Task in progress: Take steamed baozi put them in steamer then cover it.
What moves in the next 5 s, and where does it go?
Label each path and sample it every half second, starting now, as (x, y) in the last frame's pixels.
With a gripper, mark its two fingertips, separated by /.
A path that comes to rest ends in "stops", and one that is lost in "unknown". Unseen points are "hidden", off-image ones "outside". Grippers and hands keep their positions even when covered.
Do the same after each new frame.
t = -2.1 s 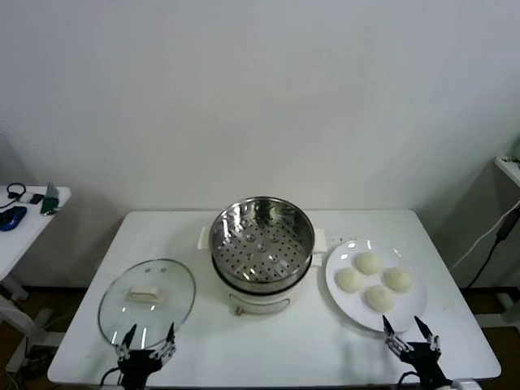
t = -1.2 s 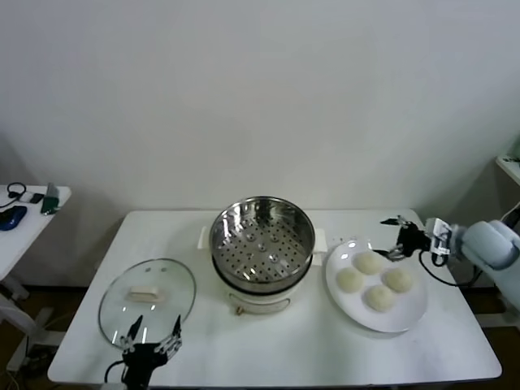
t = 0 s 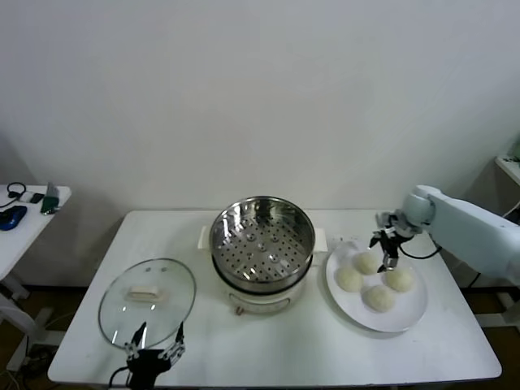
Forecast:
white baozi: (368, 262) (365, 260) (350, 229) (314, 199) (275, 220) (266, 225) stops
robot's right gripper: (369, 249)/(375, 274) (365, 250)/(370, 272) (347, 203)/(358, 225) (280, 194)/(304, 210) (259, 219)/(283, 228) (252, 220)/(277, 228) (269, 196)/(295, 213) (354, 221)/(367, 250) (359, 260)/(366, 289) (351, 264)/(356, 291) (350, 266)/(353, 286)

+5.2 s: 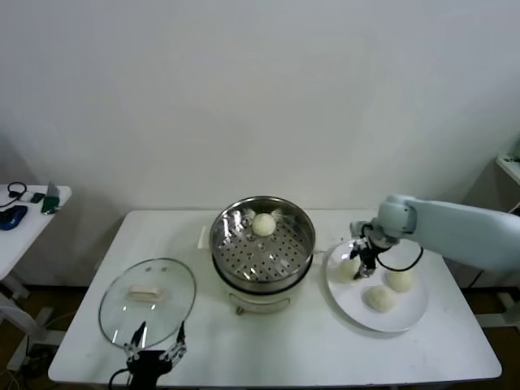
white baozi: (350, 269) (324, 213) (269, 210) (243, 236) (238, 243) stops
white baozi: (379, 298) (379, 298) (379, 298) (379, 298) (379, 298) (379, 298) (379, 298) (379, 298) (375, 286) (369, 266) (341, 243)
robot's right gripper: (352, 252)/(356, 271) (319, 186)/(324, 207) (255, 208)/(260, 229) (241, 229)/(246, 249) (237, 227)/(244, 252) (301, 207)/(312, 235) (373, 253)/(385, 283) (381, 278)/(391, 309) (378, 284)/(385, 308) (372, 271)/(379, 293) (333, 207)/(348, 228)

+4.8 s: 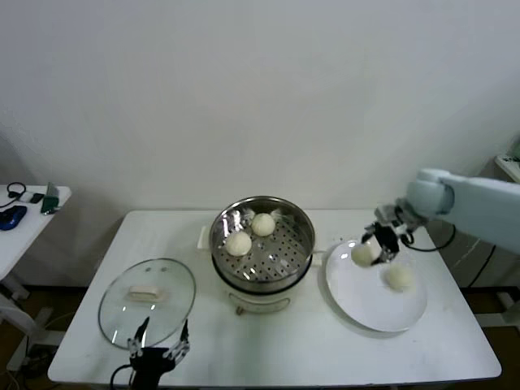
white baozi: (365, 254) (306, 227) (276, 257) (262, 266) stops
white baozi: (399, 279) (399, 279) (399, 279) (399, 279) (399, 279) (399, 279) (399, 279) (394, 274) (371, 249) (347, 225) (318, 210)
robot's right gripper: (357, 235)/(367, 257) (290, 212)/(313, 229) (260, 258)/(286, 265) (248, 262)/(273, 267) (267, 232)/(299, 243) (367, 216)/(388, 244) (399, 253)/(410, 282) (401, 264)/(409, 292) (397, 268)/(403, 291) (384, 234)/(389, 256) (317, 198)/(323, 222)

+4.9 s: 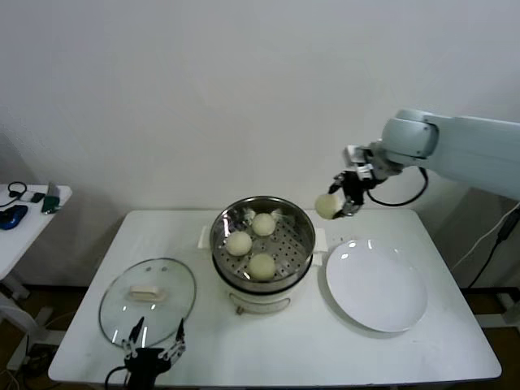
white baozi: (328, 206) (294, 226) (288, 239) stops
robot's left gripper: (143, 317)/(181, 318) (139, 316)/(177, 317) (139, 316)/(177, 317) (139, 316)/(177, 316) (140, 312)/(178, 313) (137, 303)/(176, 304) (128, 276)/(168, 280) (112, 268)/(151, 277) (100, 274)/(126, 289) (118, 284)/(133, 300) (127, 280)/(139, 297)
robot's right gripper: (330, 197)/(335, 221) (291, 217)/(298, 240) (286, 230)/(294, 253) (286, 229)/(296, 257) (278, 196)/(279, 226) (313, 159)/(293, 181) (363, 172)/(335, 186) (401, 260)/(370, 265) (407, 302)/(374, 303) (408, 317)/(374, 317) (409, 326)/(375, 325)

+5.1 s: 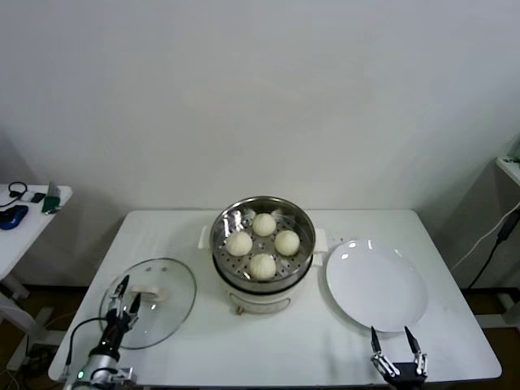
glass lid with white handle: (147, 303) (147, 303) (145, 300) (143, 283) (165, 241) (225, 231) (264, 235) stops
robot's left gripper: (127, 278)/(140, 294) (132, 276)/(139, 287) (139, 282)/(140, 284) (126, 266)/(128, 267) (135, 214)/(137, 216) (208, 205)/(209, 207) (257, 205)/(257, 207) (261, 210)/(261, 212) stops
robot's right gripper: (410, 328)/(376, 327) (409, 331)/(375, 330) (409, 331)/(374, 329) (417, 329)/(381, 327) (417, 326)/(381, 325) (420, 325)/(383, 324) (428, 330)/(390, 329) stops

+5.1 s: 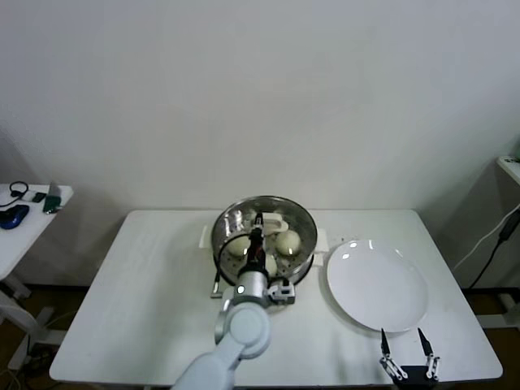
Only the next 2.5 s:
robot's left gripper: (260, 212)/(260, 214) (258, 214)/(258, 216) (261, 216)/(261, 220) (251, 209)/(256, 227) (197, 211)/(226, 232) (147, 269)/(182, 276)
robot's right gripper: (424, 331)/(387, 330) (423, 331)/(385, 330) (423, 330)/(385, 329) (423, 330)/(386, 328) (419, 322)/(382, 320) (414, 318)/(378, 318)

